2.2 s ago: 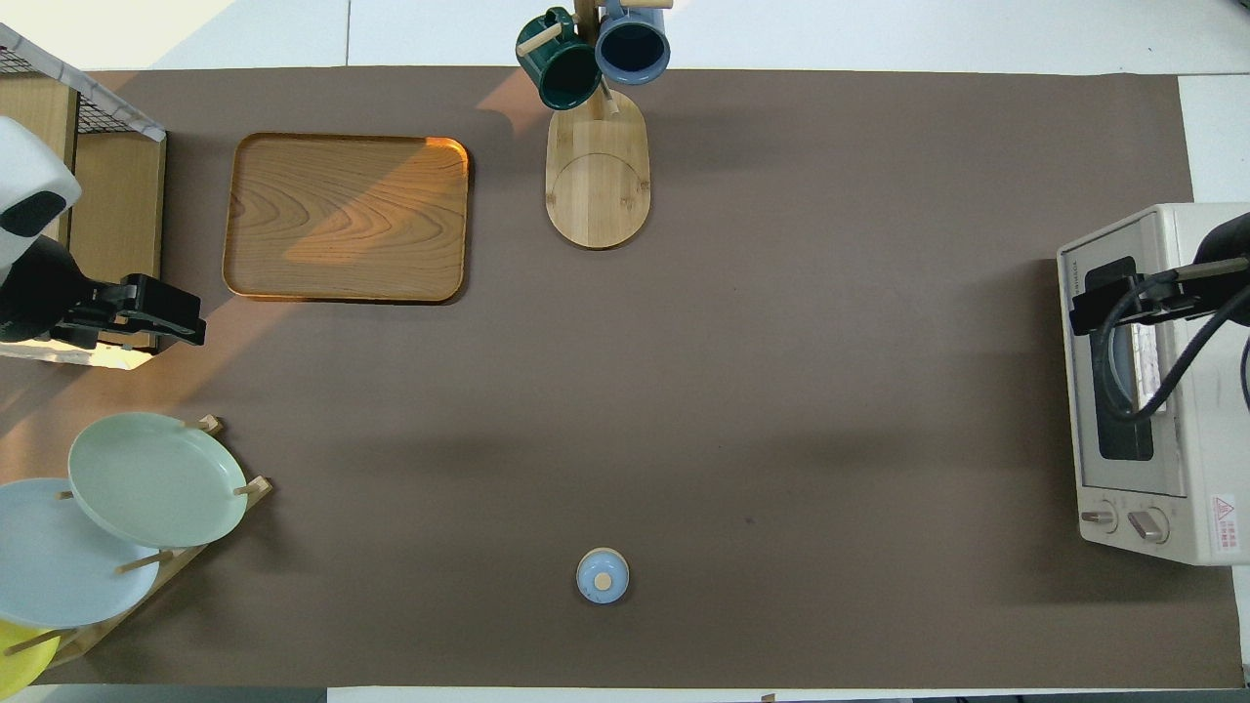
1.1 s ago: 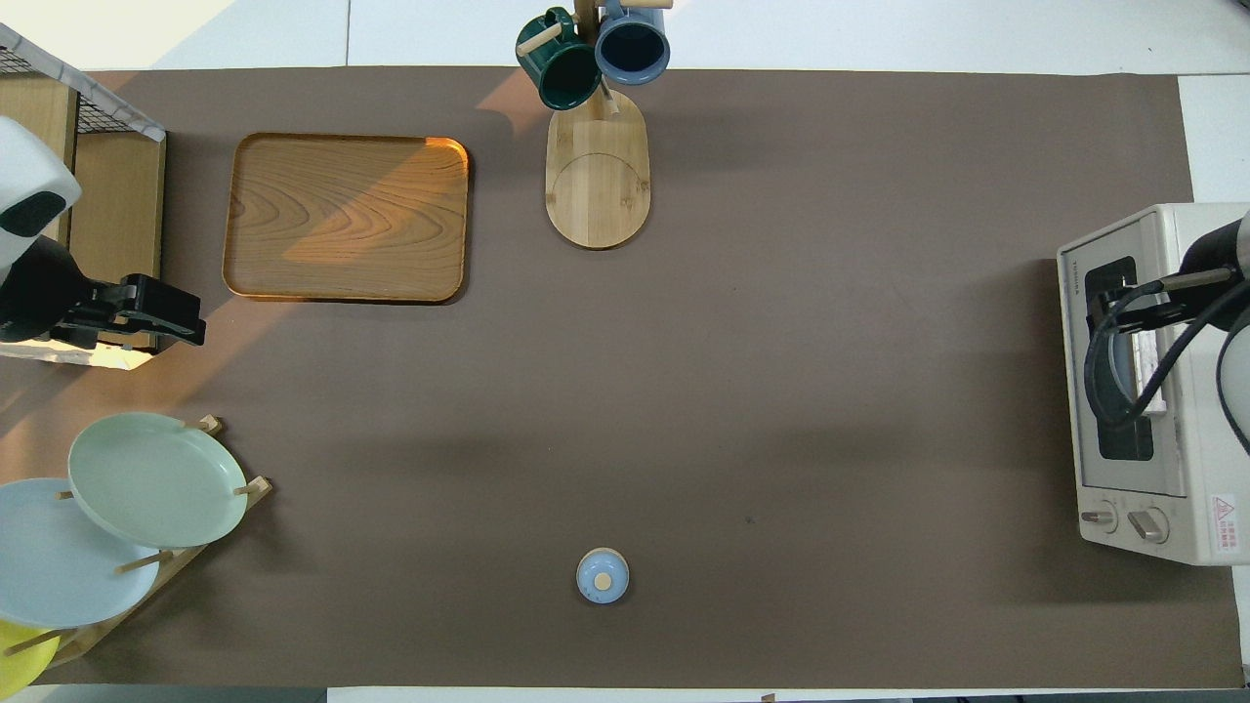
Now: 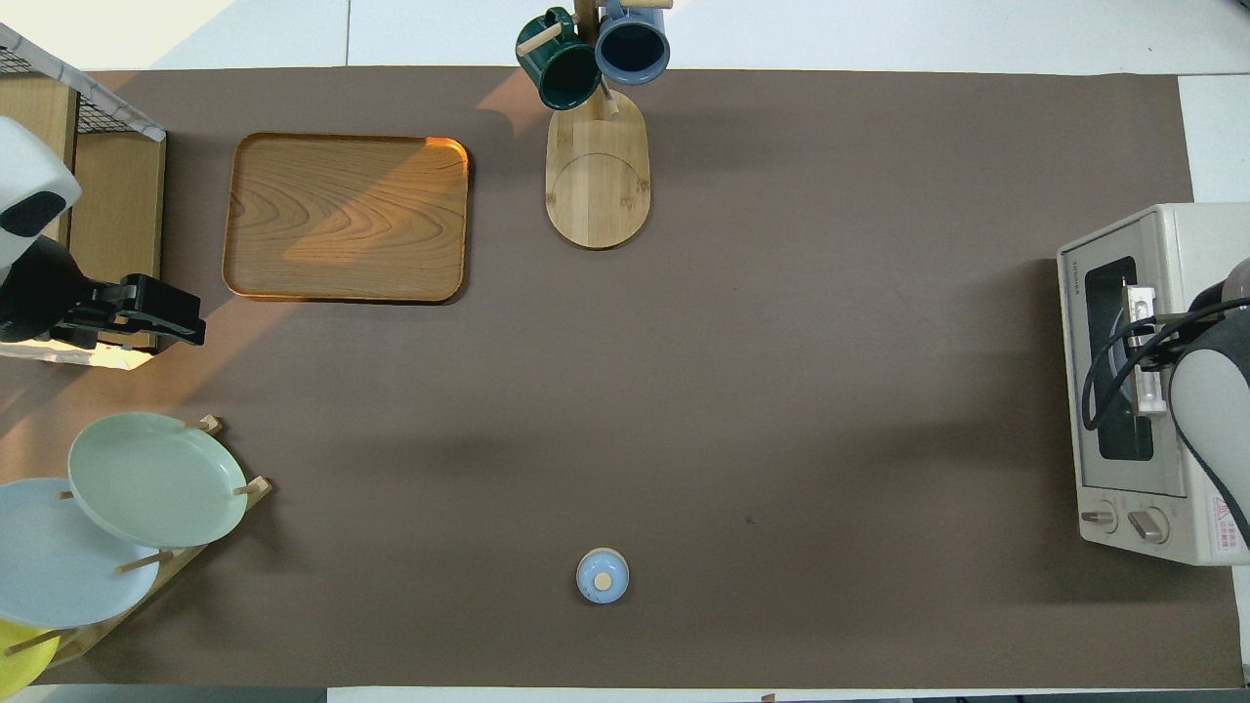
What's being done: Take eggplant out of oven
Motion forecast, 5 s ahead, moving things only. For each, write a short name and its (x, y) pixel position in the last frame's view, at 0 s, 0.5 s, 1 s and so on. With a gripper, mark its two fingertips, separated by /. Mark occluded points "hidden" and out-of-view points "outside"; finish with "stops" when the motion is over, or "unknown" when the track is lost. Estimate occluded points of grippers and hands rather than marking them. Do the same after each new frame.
toaster oven door: (1121, 355) (1121, 355) (1108, 357) (1046, 362) (1015, 366) stops
light blue plate: hidden hidden hidden hidden hidden hidden hidden hidden (1103, 348) hidden (730, 351)
purple eggplant: hidden hidden hidden hidden hidden hidden hidden hidden (1090, 342) hidden (756, 353)
robot's right gripper: (1151, 360)/(1150, 360) (1150, 370)/(1149, 370) (1138, 372)/(1137, 372) (980, 354)/(979, 354) (940, 354)/(939, 354) (921, 356)/(921, 356) (981, 349)/(929, 351) (1052, 362)/(988, 369) (1041, 378)/(1013, 385) (991, 370)/(989, 371) (755, 380)/(752, 381)

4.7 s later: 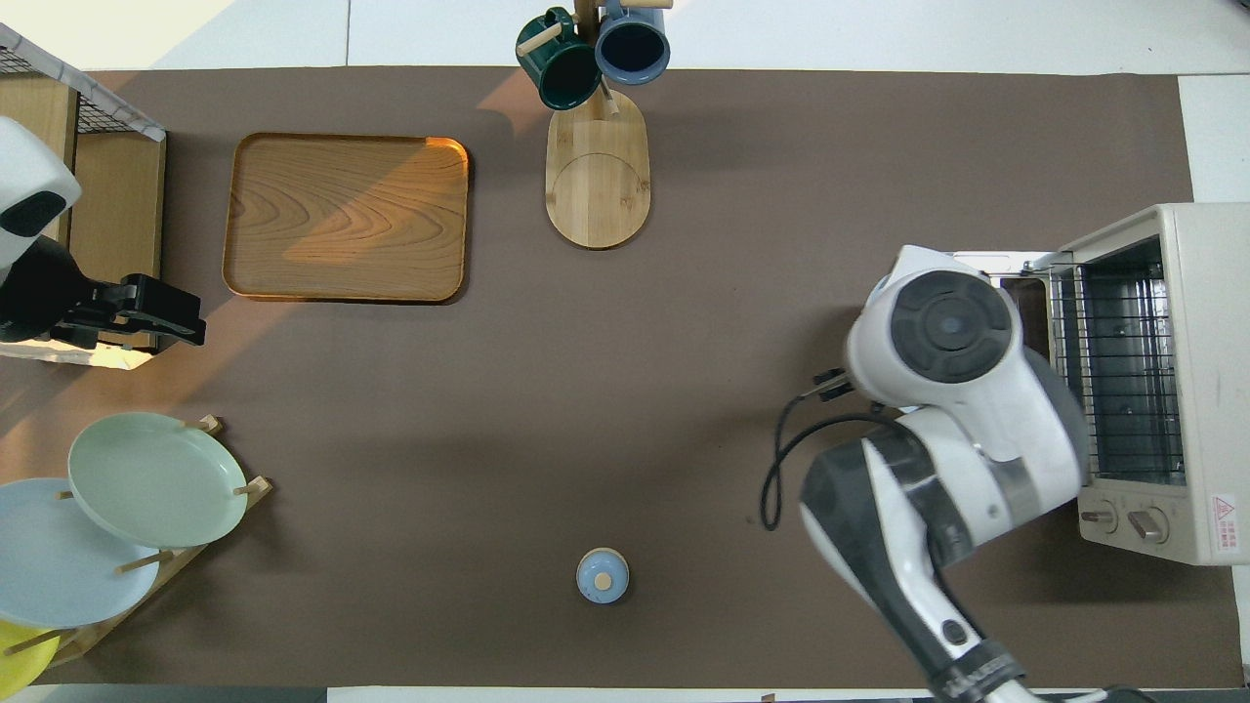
toaster oven door: (1012, 367) (1012, 367) (1012, 367) (1012, 367) (1012, 367) (1012, 367) (1012, 367) (1023, 366) (1100, 357) (1116, 356) (1121, 355)
light blue plate: hidden (724, 353) (621, 369) (602, 367) stops
purple eggplant: hidden (749, 355) (643, 373) (606, 365) (596, 363) (596, 363) (596, 363) (596, 363) (596, 363) (596, 363) hidden
robot's left gripper: (192, 331)/(89, 336) (192, 331)/(89, 336) (192, 331)/(89, 336) (192, 331)/(89, 336) (192, 331)/(89, 336) (197, 331)/(94, 335) (302, 312)/(207, 307) (530, 337)/(452, 320) (612, 371)/(544, 349) (628, 381)/(563, 358) (629, 382)/(570, 361)
robot's right gripper: (868, 370)/(865, 371) (649, 373)/(647, 373) (553, 383)/(551, 383) (553, 363)/(523, 366) (749, 342)/(748, 342) (888, 366)/(887, 367) (930, 377)/(929, 377) (941, 374)/(940, 374) (1048, 364)/(1047, 364) (1126, 373)/(1125, 373) (1169, 374)/(1159, 376)

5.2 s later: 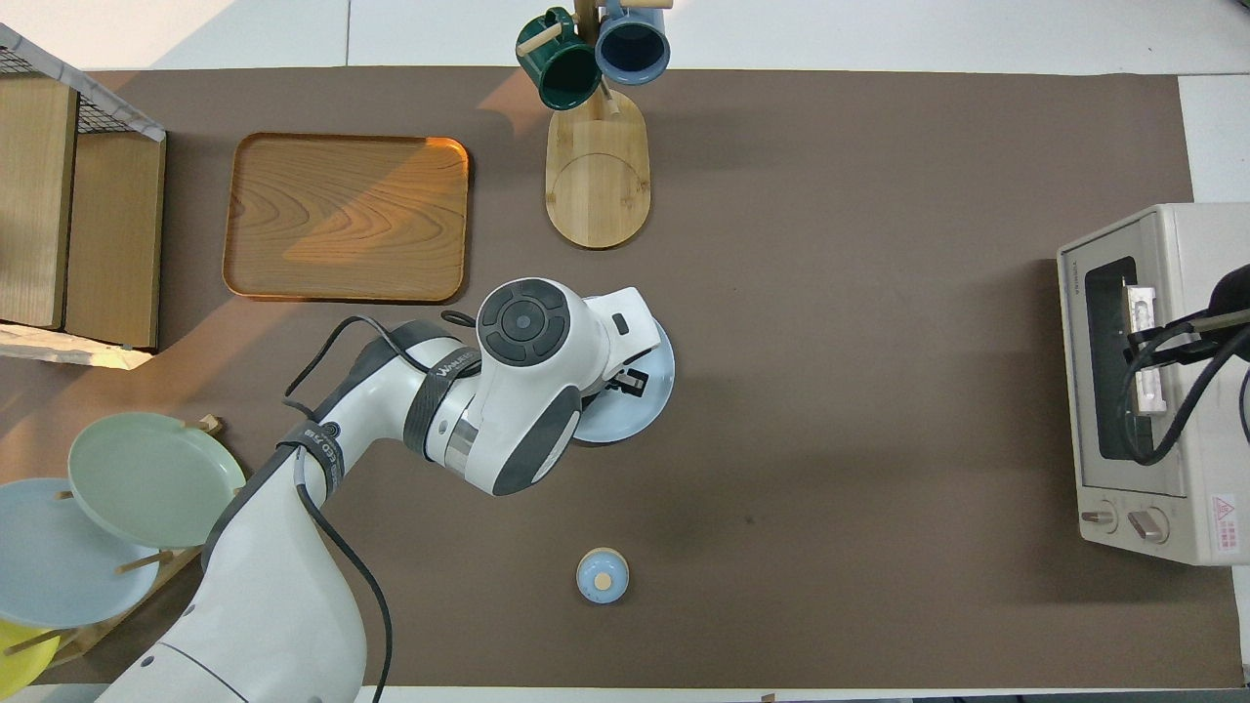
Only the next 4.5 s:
purple eggplant: hidden (594, 358) (495, 290) (389, 234) (346, 216) stops
robot's left gripper: (619, 378)/(581, 364) (605, 366)/(585, 360) (527, 294)/(506, 291) (385, 234)/(364, 236) (358, 208)/(338, 211) (369, 211)/(332, 215) (320, 196)/(247, 204) (219, 245)/(127, 255) (211, 318)/(115, 327) (190, 322)/(89, 330)
robot's right gripper: (1154, 355)/(1136, 359) (1180, 329)/(1098, 345) (1190, 314)/(1091, 334) (1200, 313)/(1098, 328) (1204, 307)/(1099, 317) stops

